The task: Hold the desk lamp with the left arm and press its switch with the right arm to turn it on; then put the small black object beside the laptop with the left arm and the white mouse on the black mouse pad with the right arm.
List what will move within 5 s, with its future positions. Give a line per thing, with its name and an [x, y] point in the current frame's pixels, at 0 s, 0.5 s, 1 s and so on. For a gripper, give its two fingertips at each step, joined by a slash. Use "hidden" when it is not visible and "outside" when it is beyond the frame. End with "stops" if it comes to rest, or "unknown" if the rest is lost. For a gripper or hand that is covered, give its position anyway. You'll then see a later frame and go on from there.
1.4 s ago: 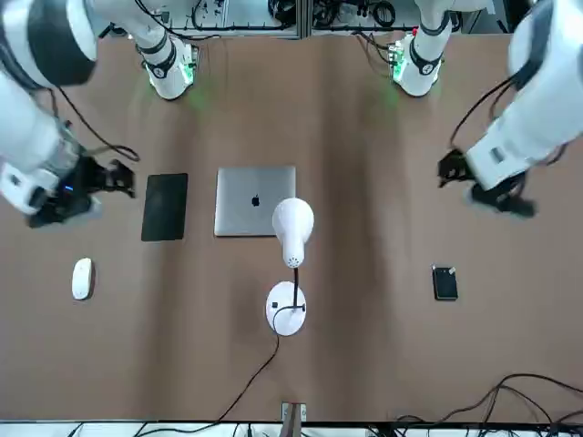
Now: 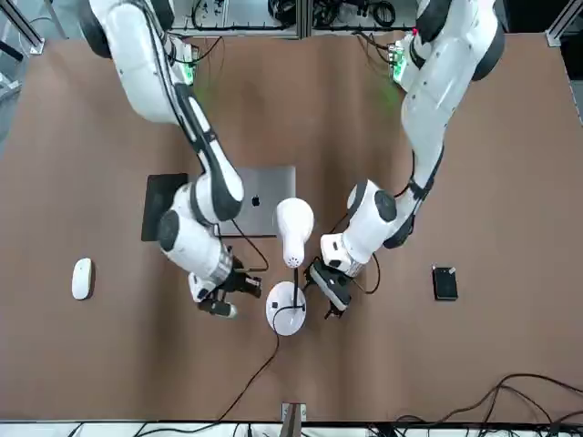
left gripper: [261, 295]/[259, 281] [266, 296]/[265, 284] [272, 296]/[271, 287] [276, 297]/[276, 289] stops
right gripper: [304, 288]/[326, 318] [298, 292]/[316, 319] [293, 296]/[307, 320] [288, 300]/[298, 321] [289, 303]/[294, 318] stops

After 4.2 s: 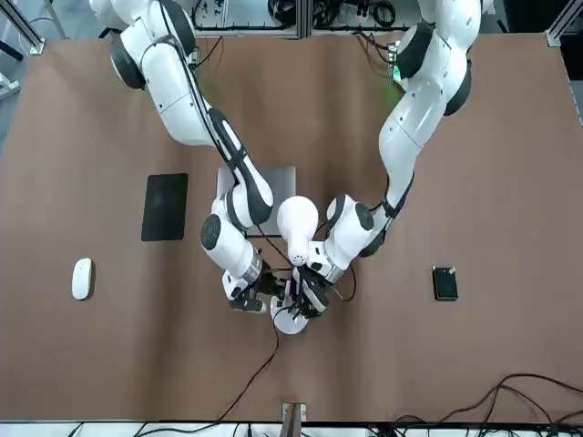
left gripper: [284, 294]/[284, 288] [284, 294]/[284, 288] [278, 298]/[278, 291] [277, 299]/[277, 292] [277, 300]/[277, 294] [278, 300]/[278, 294] [280, 299]/[280, 293] [282, 299]/[282, 292] [284, 298]/[284, 292] [283, 297]/[283, 291] [268, 295]/[268, 287]

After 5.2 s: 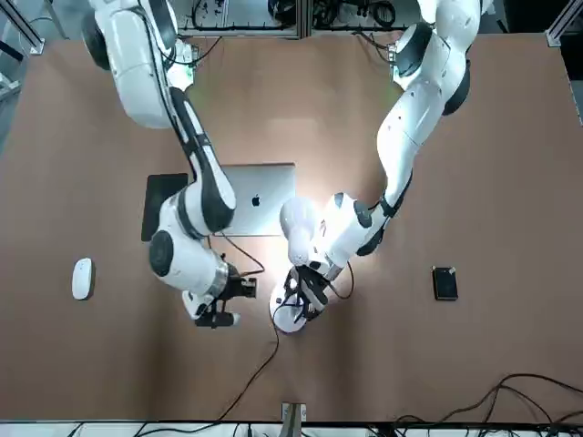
white computer mouse: [82, 279] hidden [82, 279] [82, 279] [82, 279] [82, 279] [82, 279] [81, 280] [88, 276] [121, 253] [156, 228]
left gripper: [256, 295]/[256, 285] [177, 298]/[178, 289] [103, 287]/[103, 274] [80, 274]/[97, 257] [86, 272]/[108, 255] [78, 276]/[101, 265] [75, 280]/[97, 276] [72, 282]/[93, 282] [78, 279]/[99, 279] [112, 256]/[132, 256] [147, 228]/[167, 228]
right gripper: [283, 300]/[296, 322] [292, 297]/[313, 323] [332, 277]/[354, 304] [381, 267]/[405, 288] [426, 260]/[452, 275] [437, 267]/[461, 275] [436, 277]/[457, 284] [435, 283]/[455, 289] stops

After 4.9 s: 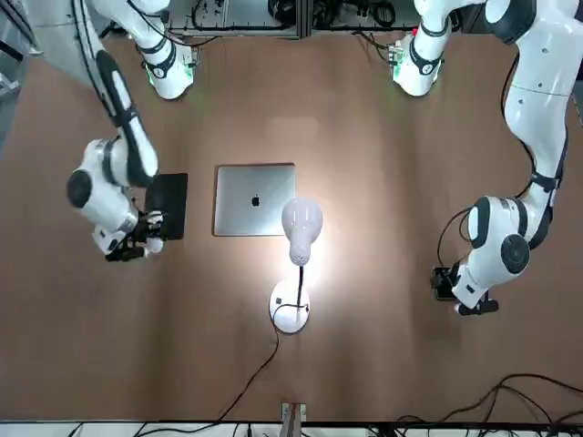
white computer mouse: [155, 231] [161, 215] stops
small black rectangular device: [443, 283] [442, 284] [435, 278] [401, 248] [366, 219] [332, 189] [334, 198] [337, 207] stops
left gripper: [146, 232]/[166, 232] [152, 214]/[171, 214] [148, 211]/[167, 212] [147, 213]/[164, 214] [146, 215]/[161, 216] [146, 218]/[159, 218] [108, 208]/[96, 211] [71, 199]/[34, 203] [62, 195]/[20, 198] [59, 192]/[16, 195] [52, 192]/[9, 194]
right gripper: [432, 285]/[453, 289] [431, 286]/[452, 290] [424, 279]/[445, 283] [390, 249]/[411, 254] [356, 220]/[376, 224] [322, 190]/[342, 195] [324, 204]/[346, 205] [326, 218]/[350, 215] [352, 227]/[377, 224] [389, 226]/[417, 226] [447, 191]/[482, 193]

